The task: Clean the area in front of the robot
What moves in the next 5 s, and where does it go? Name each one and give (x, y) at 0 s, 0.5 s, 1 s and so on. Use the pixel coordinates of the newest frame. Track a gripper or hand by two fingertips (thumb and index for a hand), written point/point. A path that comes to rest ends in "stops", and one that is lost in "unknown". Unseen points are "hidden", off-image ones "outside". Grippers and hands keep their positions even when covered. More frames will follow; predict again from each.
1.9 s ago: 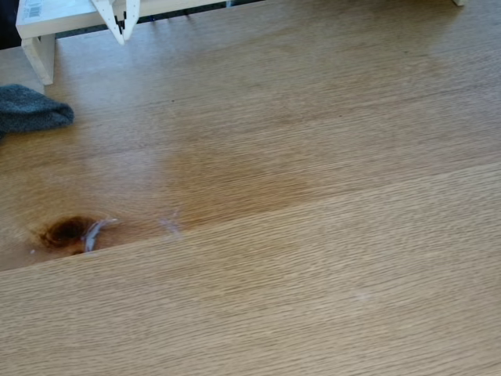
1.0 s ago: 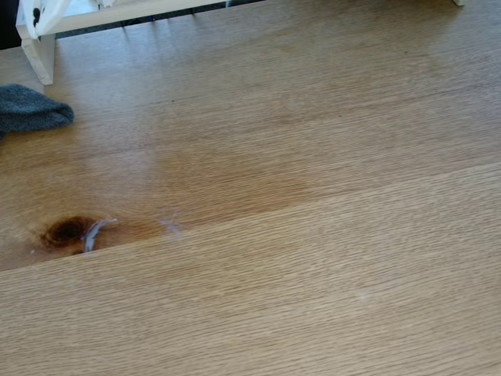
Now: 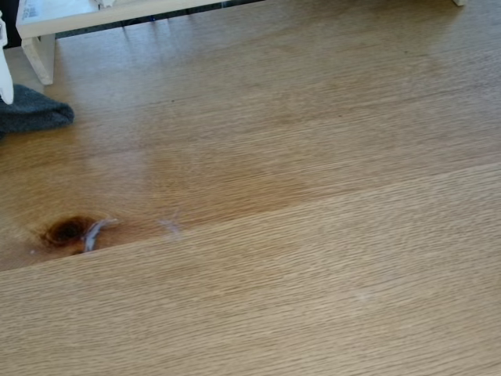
dark gray sock: (17, 114) (16, 115) (14, 116) (45, 103) (186, 80) (215, 145) (200, 174) (154, 220) (76, 234) (173, 212) (183, 226)
white teleoperation handle: hidden hidden hidden hidden hidden hidden hidden (467, 74) (385, 43) hidden (450, 63)
white robot gripper: (0, 106)/(9, 103) (0, 112)/(4, 108) (0, 117)/(0, 114) (16, 94)/(35, 88) (156, 66)/(174, 60) (188, 132)/(207, 121) (174, 166)/(193, 155) (124, 209)/(146, 200) (51, 220)/(73, 216) (150, 195)/(171, 187) (150, 215)/(173, 204)
human hand: outside outside outside outside outside outside (499, 39)/(499, 67) (478, 35)/(480, 67) (384, 20)/(395, 53) outside (446, 35)/(456, 69)

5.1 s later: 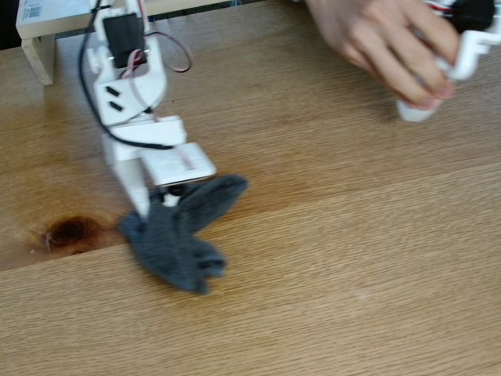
dark gray sock: (180, 231) (20, 227) (77, 223) (135, 219) (157, 206) (36, 161) (3, 117) (8, 109) (12, 114) stops
white teleoperation handle: (450, 63) (330, 20) (376, 32) (422, 44) (459, 53) hidden hidden hidden hidden hidden hidden
white robot gripper: (146, 221)/(169, 209) (0, 217)/(10, 214) (52, 214)/(66, 210) (104, 212)/(121, 207) (146, 210)/(166, 204) outside outside (0, 114)/(0, 110) (24, 99)/(25, 95) (64, 74)/(67, 70) (96, 57)/(101, 54)
human hand: (446, 35)/(456, 69) (330, 0)/(337, 30) (374, 11)/(382, 42) (418, 22)/(426, 54) (452, 31)/(462, 64) outside outside outside outside outside outside

